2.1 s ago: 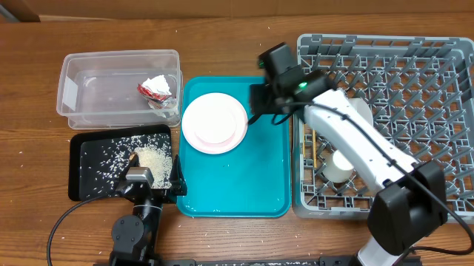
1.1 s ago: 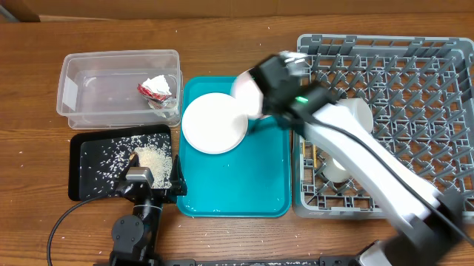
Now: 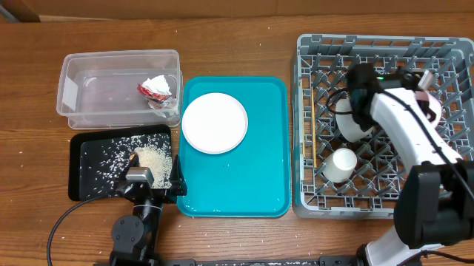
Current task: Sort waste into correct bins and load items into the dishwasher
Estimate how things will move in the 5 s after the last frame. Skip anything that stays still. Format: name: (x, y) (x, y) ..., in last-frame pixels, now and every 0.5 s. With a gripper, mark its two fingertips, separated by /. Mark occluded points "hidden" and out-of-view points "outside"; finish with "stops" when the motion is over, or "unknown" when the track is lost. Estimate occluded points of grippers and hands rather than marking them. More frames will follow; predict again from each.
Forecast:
small pink bowl: (425, 109) (413, 107) (411, 106) (406, 106) (408, 108) (395, 112) (382, 118) stops
pale pink plate: (215, 123) (215, 123) (215, 123) (215, 123) (215, 123) (215, 123) (215, 123) (215, 123) (237, 107) (264, 89) (354, 71)
robot's right gripper: (435, 117)/(435, 117) (419, 109)/(419, 109) (426, 113)/(426, 113) (412, 107)/(412, 107) (426, 111)/(426, 111) (396, 114)/(406, 112) (319, 93)/(345, 95) (233, 113)/(255, 113) (246, 132)/(251, 132) (269, 102)/(270, 102) (406, 83)/(406, 83)

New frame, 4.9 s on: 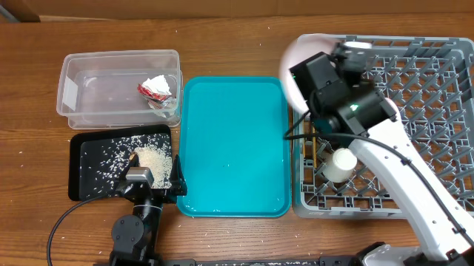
pale pink plate: (314, 75) (435, 69) (432, 95) (397, 103) stops
robot's right gripper: (368, 85)/(368, 85) outside (444, 109)/(445, 109) (358, 95)/(386, 91) (275, 109)/(295, 108) (233, 139)/(255, 132) (267, 123)/(308, 112) (348, 118)/(400, 105) (342, 152)/(382, 147) (333, 151)/(369, 147) (333, 151)/(369, 147)

